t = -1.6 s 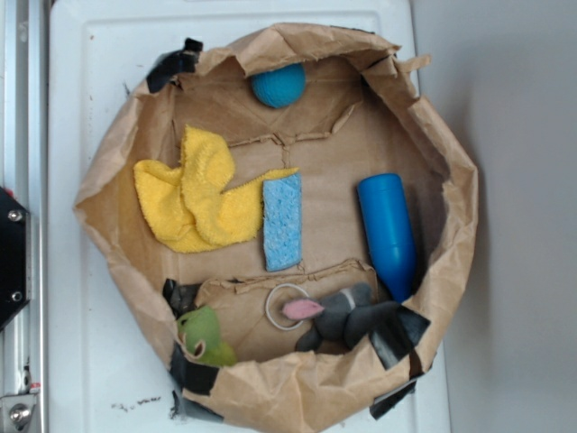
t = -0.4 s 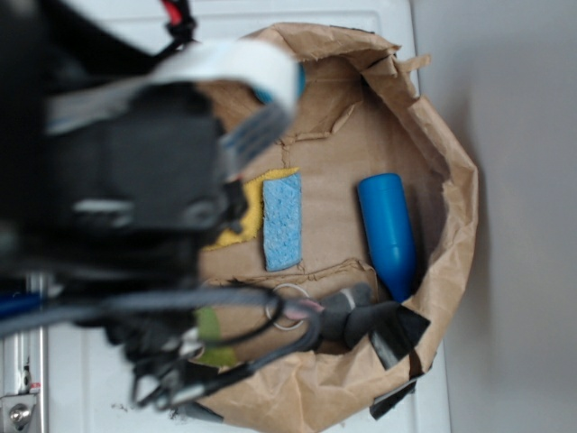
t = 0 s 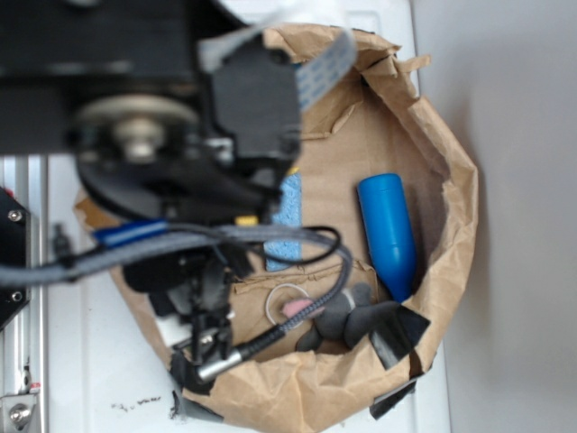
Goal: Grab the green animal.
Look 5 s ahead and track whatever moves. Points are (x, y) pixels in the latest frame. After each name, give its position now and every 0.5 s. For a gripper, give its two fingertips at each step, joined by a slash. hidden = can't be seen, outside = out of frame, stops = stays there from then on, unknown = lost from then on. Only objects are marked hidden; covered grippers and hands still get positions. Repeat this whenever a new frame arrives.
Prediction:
robot's right gripper: (145, 190)/(192, 306) (206, 232)/(231, 342) (223, 244)/(241, 353) (235, 232)/(246, 340) (263, 199)/(239, 288) (286, 222)/(247, 298) (289, 221)/(249, 297) (301, 223)/(256, 294) (271, 260)/(222, 327) (251, 273)/(200, 339) (251, 274)/(200, 340)

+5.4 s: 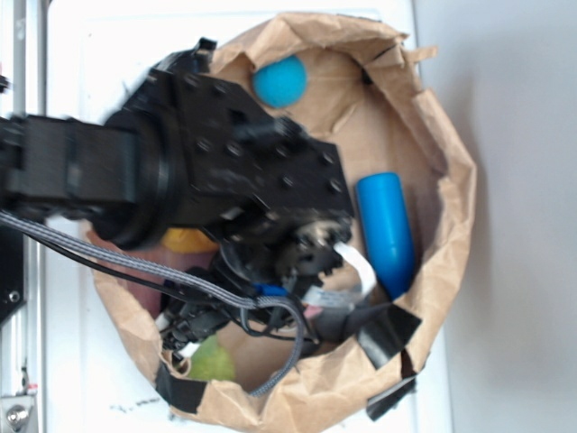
green plush animal: (209, 347) (209, 348) (206, 350) (205, 351) (210, 354) (212, 354) (214, 354) (217, 356) stops
robot's right gripper: (236, 281)/(183, 346) (243, 303)/(187, 367) (232, 302)/(174, 364) (225, 307)/(165, 368) (234, 319)/(174, 379) (241, 325)/(183, 386) (241, 326)/(183, 387) (238, 341)/(184, 407) (244, 344)/(192, 411) (236, 348)/(177, 412) (230, 353)/(171, 417)

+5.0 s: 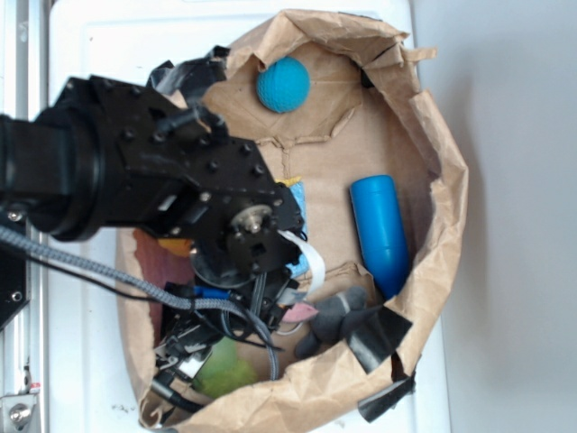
green plush animal: (218, 360) (230, 373) (230, 374) (230, 376) (239, 374) (244, 371) (239, 364) (237, 360) (239, 348) (239, 351) (241, 355)
gray plush bunny: (337, 320) (339, 324) (339, 324) (337, 323) hidden (343, 329) (339, 331) (338, 331) (334, 332) stops
blue sponge: (289, 230) hidden hidden (298, 225) stops
robot's right gripper: (230, 353)/(171, 417) (253, 349)/(199, 418) (248, 349)/(193, 417) (234, 360)/(176, 427) (253, 385)/outside (254, 388)/outside (244, 399)/outside (241, 399)/(214, 431) (228, 353)/(210, 380) (185, 299)/(176, 327) (203, 321)/(174, 378)

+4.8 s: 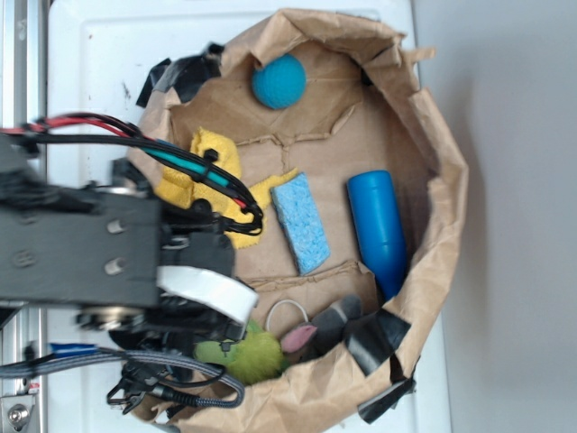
green plush animal: (239, 353) (244, 358) (247, 360) (251, 362) (256, 363) (258, 363) (256, 363) (251, 358) (245, 357) (241, 371) (240, 376)
robot's right gripper: (189, 303)/(172, 346) (233, 315)/(194, 394) (258, 310)/(218, 390) (250, 327)/(208, 406) (257, 349)/(215, 425) (255, 358)/(212, 431) (250, 359)/(207, 431) (239, 338)/(193, 412) (258, 297)/(216, 370) (256, 334)/(211, 406) (238, 344)/(191, 416)

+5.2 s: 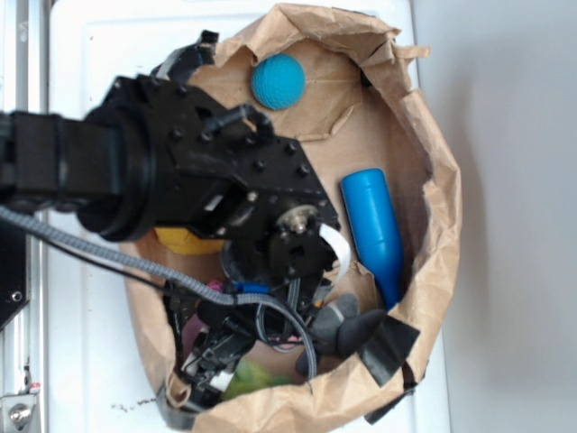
green plush animal: (240, 376) (239, 378) (245, 382) (246, 382) (242, 379) (240, 379) (240, 379) (238, 353) (239, 333) (250, 289) (259, 264)
gray plush bunny: (333, 332) (333, 332) (335, 334) (335, 335) (335, 335) (335, 335) (335, 335) (334, 330) (335, 320) (338, 314) (338, 313)
robot's right gripper: (242, 349)/(194, 421) (236, 361)/outside (249, 390)/outside (247, 388)/outside (236, 398)/outside (228, 407)/(213, 431) (227, 408)/(213, 428) (229, 369)/(217, 390) (229, 328)/(218, 349) (238, 303)/(229, 326) (245, 277)/(237, 304)

